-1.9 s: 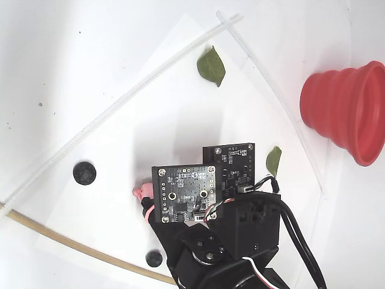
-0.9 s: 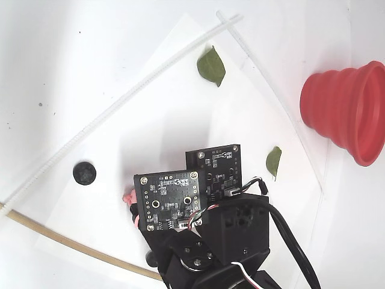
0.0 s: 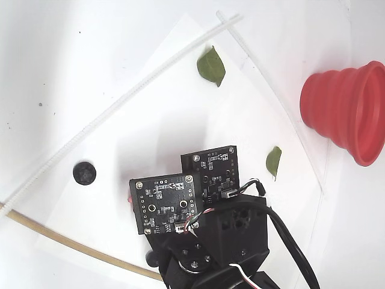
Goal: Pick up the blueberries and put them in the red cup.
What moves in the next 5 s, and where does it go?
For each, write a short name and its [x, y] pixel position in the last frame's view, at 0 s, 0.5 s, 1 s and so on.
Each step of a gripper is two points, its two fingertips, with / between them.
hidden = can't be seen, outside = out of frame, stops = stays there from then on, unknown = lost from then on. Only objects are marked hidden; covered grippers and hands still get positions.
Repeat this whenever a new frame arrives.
dark blueberry: hidden hidden hidden [243, 158] [284, 144] [312, 135] hidden hidden hidden hidden hidden
black gripper with pink fingertips: [138, 195]/[156, 191] [167, 180]/[186, 179] [196, 165]/[216, 167] [229, 150]/[249, 154] [272, 134]/[291, 141] [305, 121]/[322, 131] [337, 112]/[350, 122] [367, 110]/[379, 122] [374, 115]/[384, 127] [366, 117]/[383, 129] [363, 119]/[381, 130]

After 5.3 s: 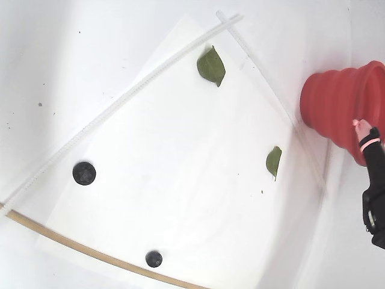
black gripper with pink fingertips: [362, 121]/[380, 132] [324, 142]/[345, 152] [291, 176]/[313, 180] [250, 221]/[277, 217] [203, 256]/[233, 245] [175, 277]/[206, 264] [164, 279]/[194, 266] [153, 279]/[183, 267] [145, 278]/[175, 265] [142, 275]/[172, 262] [140, 271]/[171, 258]

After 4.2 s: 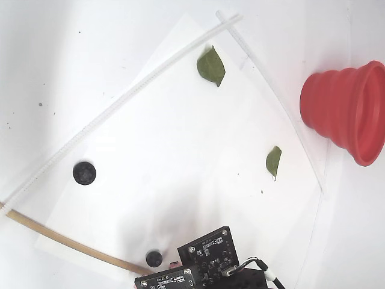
small blueberry: [154, 259] [154, 259] [154, 259] [154, 259] [154, 258] [157, 258] [158, 259] hidden hidden hidden [267, 183]
black gripper with pink fingertips: [143, 278]/[173, 264] [141, 273]/[172, 260] [140, 269]/[170, 256] [139, 266]/[169, 253] [138, 264]/[167, 252] [144, 264]/[167, 253] [148, 263]/[167, 255] [162, 252]/[183, 246] [180, 238]/[201, 235] [211, 214]/[233, 214] [243, 190]/[265, 192]

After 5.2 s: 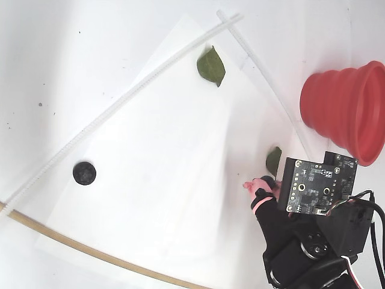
small blueberry: [267, 183] [290, 170] [314, 157] [328, 149] hidden hidden hidden hidden hidden hidden hidden
black gripper with pink fingertips: [256, 180]/[277, 183] [280, 166]/[300, 171] [305, 151]/[323, 159] [327, 140]/[342, 150] [343, 133]/[357, 144] [362, 125]/[375, 138] [375, 126]/[384, 139] [373, 132]/[384, 144] [371, 128]/[384, 140] [357, 114]/[375, 127] [338, 113]/[358, 125]

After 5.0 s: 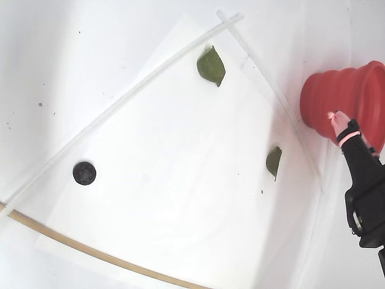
black gripper with pink fingertips: [338, 113]/[358, 125] [287, 137]/[311, 144] [238, 166]/[267, 165] [196, 194]/[231, 186] [151, 210]/[190, 196] [117, 210]/[157, 194] [98, 206]/[136, 190] [84, 196]/[121, 179] [75, 188]/[111, 171] [69, 183]/[104, 166] [65, 183]/[100, 165]

